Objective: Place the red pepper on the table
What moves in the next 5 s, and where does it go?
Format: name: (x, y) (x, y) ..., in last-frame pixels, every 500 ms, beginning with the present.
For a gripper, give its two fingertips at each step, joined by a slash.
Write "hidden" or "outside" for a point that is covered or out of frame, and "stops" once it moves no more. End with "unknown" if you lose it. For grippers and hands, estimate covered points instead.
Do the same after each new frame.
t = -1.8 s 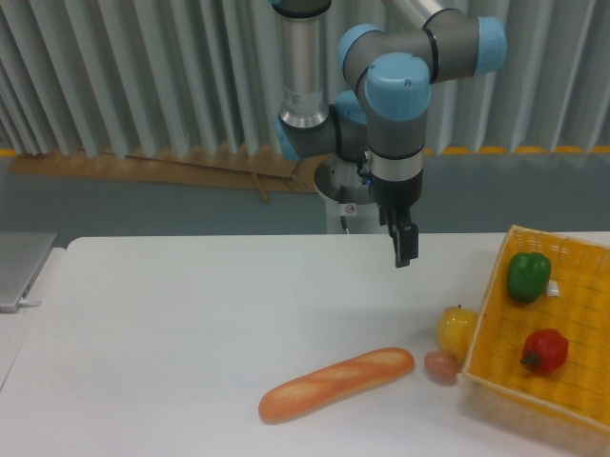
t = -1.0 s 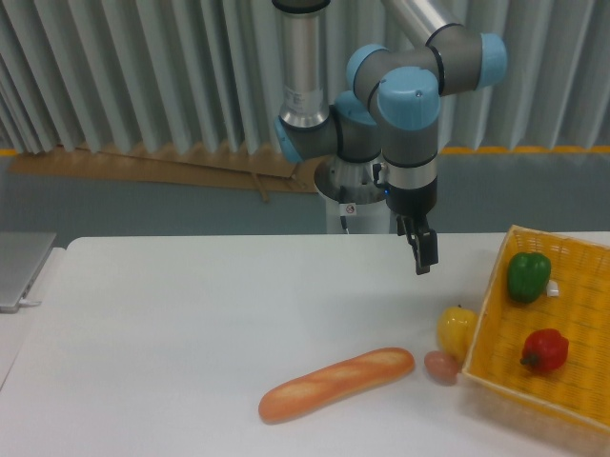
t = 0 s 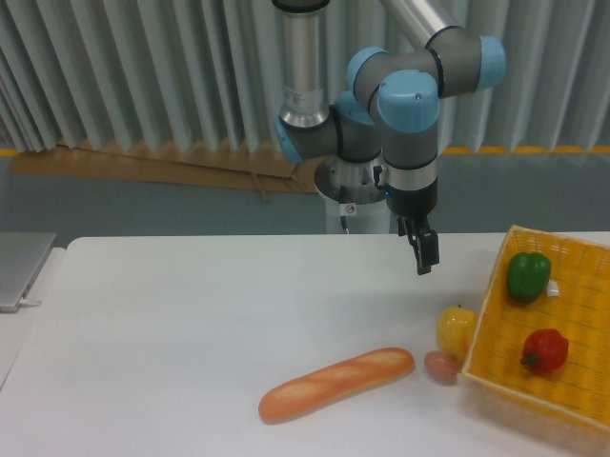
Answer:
red bell pepper: (545, 350) (545, 350) (545, 350) (545, 350) (545, 350) (545, 350) (545, 350) (551, 330) stops
black two-finger gripper: (425, 273)/(417, 256) (431, 270)/(423, 253) (436, 268)/(427, 251) (488, 294)/(458, 272) (541, 320)/(490, 292) (582, 342)/(533, 311) (553, 352)/(508, 318) (546, 343)/(499, 310) (562, 336)/(514, 306) (582, 334)/(533, 305) (593, 335)/(544, 306)

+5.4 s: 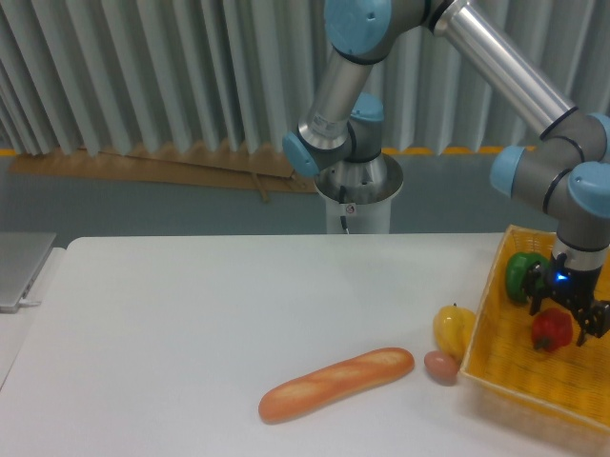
red bell pepper: (552, 329) (552, 329) (553, 329) (552, 323) (533, 306) (487, 286) (432, 285) (387, 297) (357, 330) (366, 353) (379, 374)
black two-finger gripper: (580, 345)/(534, 314) (574, 352)/(528, 321) (574, 350)/(534, 321) (571, 341)/(537, 316) (552, 325)/(518, 300) (504, 306)/(475, 280) (448, 305)/(424, 277) (399, 317)/(382, 288) (366, 353)/(353, 322) (376, 376)/(362, 344) (392, 396)/(376, 364)

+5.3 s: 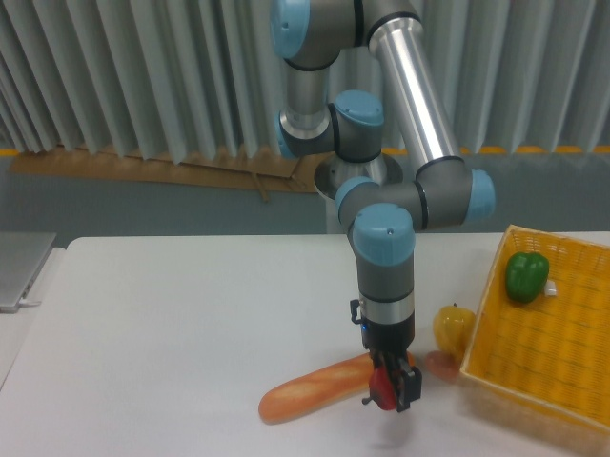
red bell pepper: (388, 387) (402, 404) (408, 405) stops
black two-finger gripper: (402, 410)/(385, 377) (415, 427)/(398, 392) (418, 430)/(402, 396) (416, 429)/(400, 394) stops

